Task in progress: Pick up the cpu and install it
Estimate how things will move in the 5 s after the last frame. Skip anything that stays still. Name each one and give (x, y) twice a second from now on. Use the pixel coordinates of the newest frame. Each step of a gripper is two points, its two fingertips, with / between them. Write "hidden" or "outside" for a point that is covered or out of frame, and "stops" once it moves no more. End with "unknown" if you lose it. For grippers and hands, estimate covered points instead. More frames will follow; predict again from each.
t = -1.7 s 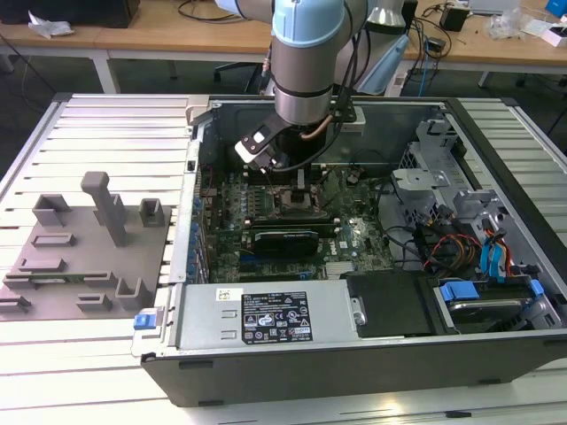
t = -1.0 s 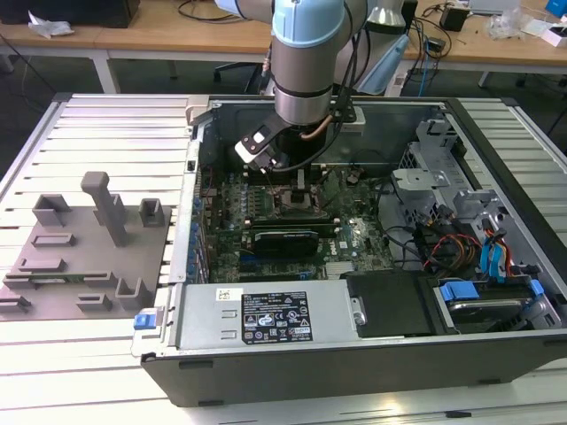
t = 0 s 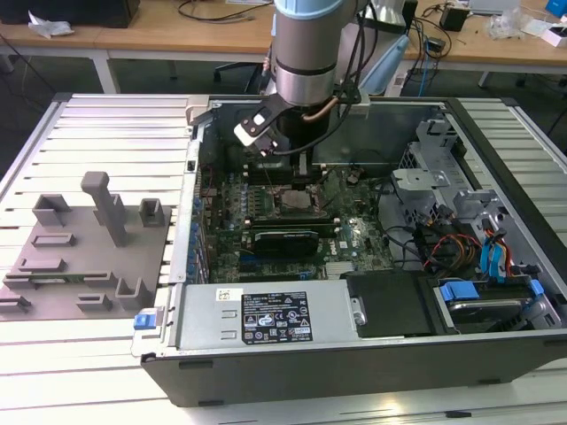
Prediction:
gripper: (298, 191)/(298, 191) (299, 184)/(299, 184) (299, 183)/(299, 182) (299, 182)/(299, 182) (299, 182)/(299, 182) (300, 178)/(300, 178) (300, 174)/(300, 174) (301, 171)/(301, 170) (301, 167)/(301, 167) (302, 167)/(302, 167) (308, 167)/(308, 167)

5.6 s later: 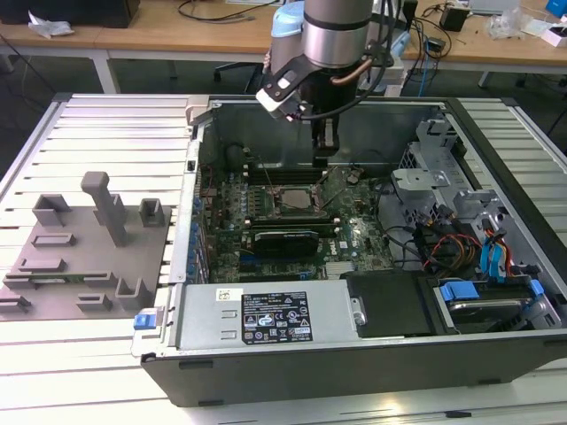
gripper: (316, 167)/(316, 167) (328, 167)/(328, 166) (338, 166)/(338, 166) (350, 166)/(350, 166) (355, 168)/(355, 167) (355, 168)/(355, 168) (355, 170)/(355, 170) (353, 175)/(353, 174) (352, 178)/(352, 178) stops

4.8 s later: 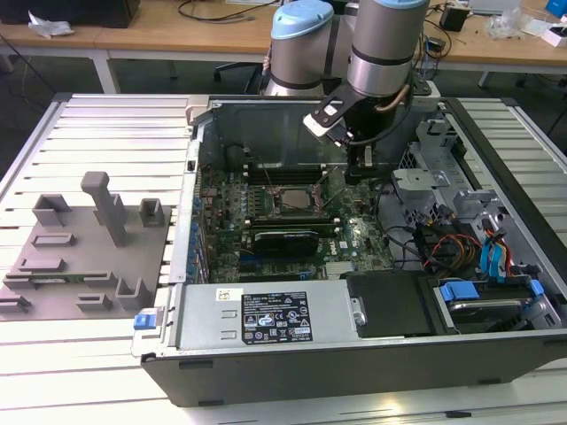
metal CPU socket retention plate: (330, 189) (330, 189) (325, 187) (320, 185) stops
gripper: (351, 182)/(351, 182) (350, 182)/(350, 182) (343, 182)/(343, 182) (336, 182)/(336, 182) (335, 182)/(335, 182) stops

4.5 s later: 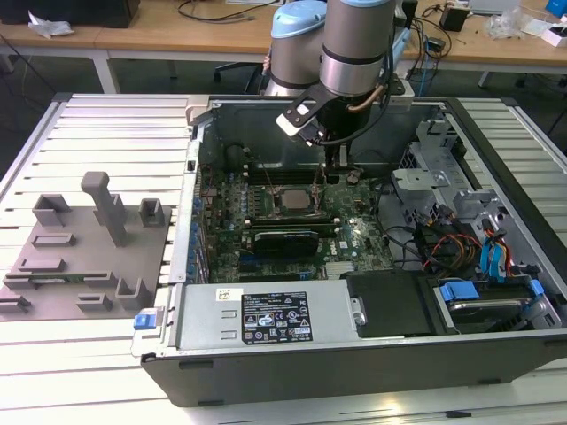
metal CPU socket retention plate: (316, 185) (316, 185) (316, 185) (316, 185) (315, 185) (314, 185) (307, 191) (296, 200) stops
gripper: (331, 182)/(331, 182) (330, 182)/(330, 182) (330, 182)/(330, 182) (330, 182)/(330, 182) (329, 182)/(329, 182) (327, 182)/(327, 182) (325, 183)/(325, 182) (324, 183)/(324, 182) (319, 183)/(319, 182) (313, 184)/(313, 184) (309, 187)/(309, 187)

